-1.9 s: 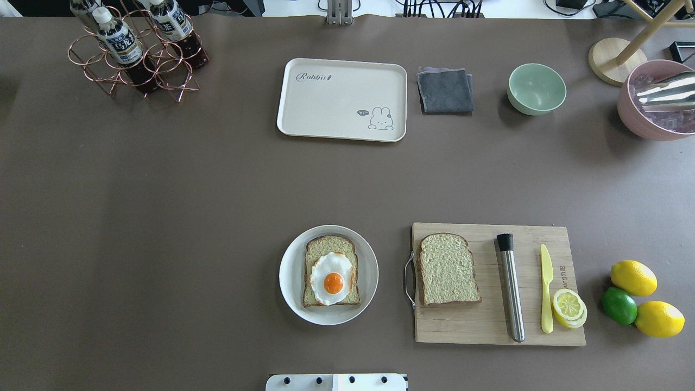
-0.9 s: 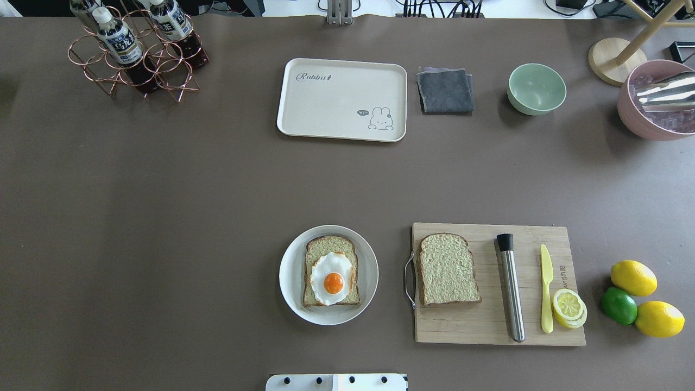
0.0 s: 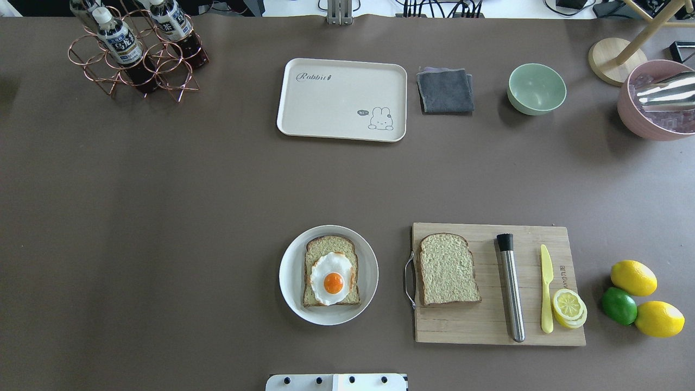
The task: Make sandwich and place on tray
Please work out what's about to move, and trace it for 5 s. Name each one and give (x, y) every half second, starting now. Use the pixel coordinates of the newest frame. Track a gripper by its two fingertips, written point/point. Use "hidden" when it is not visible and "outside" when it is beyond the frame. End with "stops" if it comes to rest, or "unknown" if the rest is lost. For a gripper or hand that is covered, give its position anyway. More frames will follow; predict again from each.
robot's left gripper: outside outside outside outside (56, 135)/(90, 141) (141, 166)/(176, 168) (166, 181)/(202, 183) stops
robot's right gripper: outside outside outside outside (609, 160)/(649, 156) (511, 182)/(553, 184) (461, 219)/(501, 223) (462, 240)/(500, 243) (460, 249)/(493, 251) (457, 259)/(488, 260) (458, 262)/(480, 262)

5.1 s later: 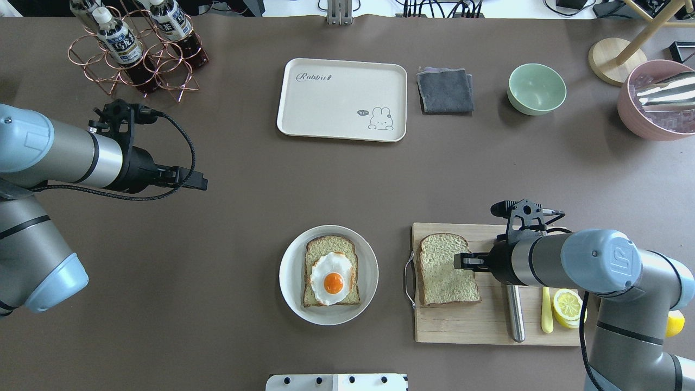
plain bread slice: (448, 269) (448, 269) (434, 270) (420, 255) (380, 251) (335, 278) (330, 280) (330, 278) (329, 274) stops
robot's right gripper: (458, 262)/(479, 263) (456, 265)/(474, 266) (456, 264)/(457, 264) (441, 246)/(442, 246) (394, 250)/(395, 251) (359, 273)/(360, 274) (352, 275)/(353, 275) (345, 272)/(347, 272) (350, 268)/(352, 269) (352, 265)/(355, 265) (343, 254)/(376, 258)

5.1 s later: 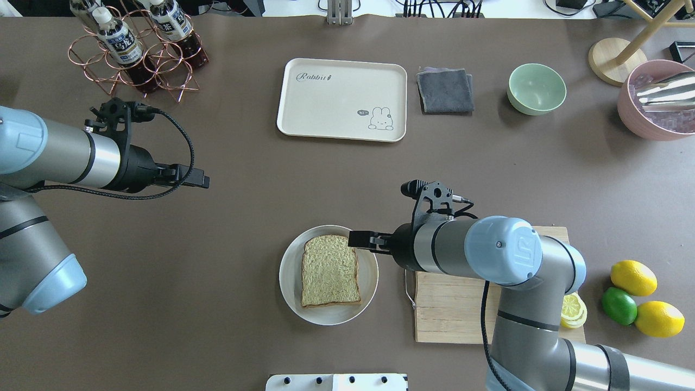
plain bread slice: (330, 272) (330, 272) (330, 272) (330, 272) (330, 272) (330, 272) (330, 272) (330, 272) (330, 272) (328, 268) (317, 239)
round white plate: (329, 275) (329, 275) (329, 275) (329, 275) (329, 275) (329, 275) (329, 275) (329, 275) (329, 275) (327, 271) (318, 243)
bread slice: (331, 272) (331, 272) (331, 272) (331, 272) (331, 272) (331, 272) (331, 272) (331, 272) (331, 272) (330, 268) (319, 240)
robot's left gripper: (170, 182)/(207, 183) (185, 196)/(222, 194) (219, 229)/(256, 227) (246, 254)/(284, 253) (247, 266)/(285, 267) (264, 283)/(297, 285) (279, 275)/(292, 275) (276, 273)/(288, 274) (279, 273)/(288, 274) (282, 270)/(283, 271) (271, 239)/(272, 239)
robot's right gripper: (345, 250)/(382, 255) (395, 205)/(435, 214) (502, 176)/(544, 179) (641, 171)/(686, 169) outside outside stops

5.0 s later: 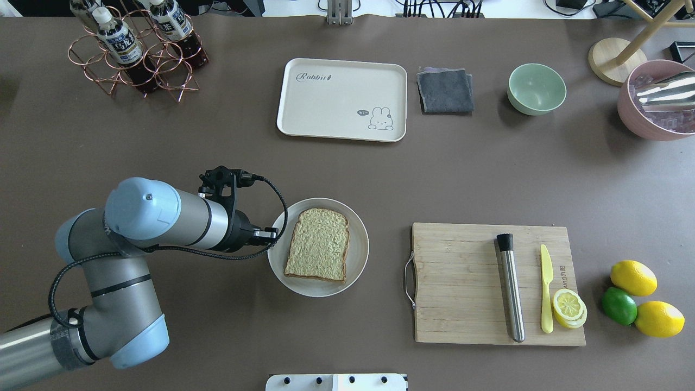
plain bread slice: (317, 244) (319, 182) (327, 134) (338, 106) (351, 83) stops
round white plate: (318, 248) (318, 186) (324, 140) (335, 111) (346, 88) stops
bread slice: (319, 245) (320, 185) (327, 139) (338, 110) (351, 88) stops
fried egg: hidden hidden (327, 143) (339, 115) (351, 92) stops
robot's left gripper: (272, 243)/(273, 243) (270, 184)/(271, 184) (280, 132)/(281, 132) (298, 98)/(299, 98) (304, 89)/(305, 88) (303, 88)/(304, 88) (296, 88)/(317, 85) (243, 96)/(277, 91) (159, 140)/(194, 138) outside/(28, 160) outside

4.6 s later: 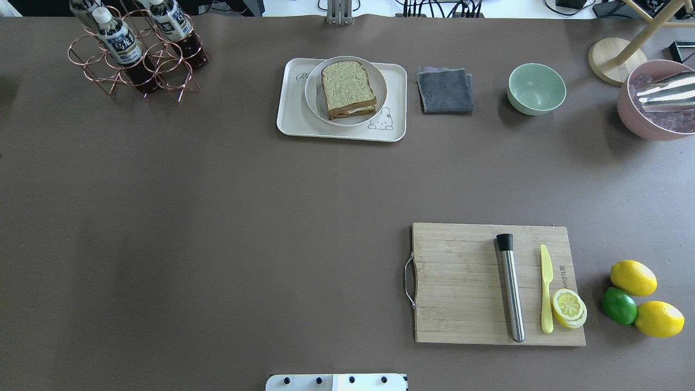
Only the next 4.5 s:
robot's left gripper: outside/(10, 161) outside outside outside outside stops

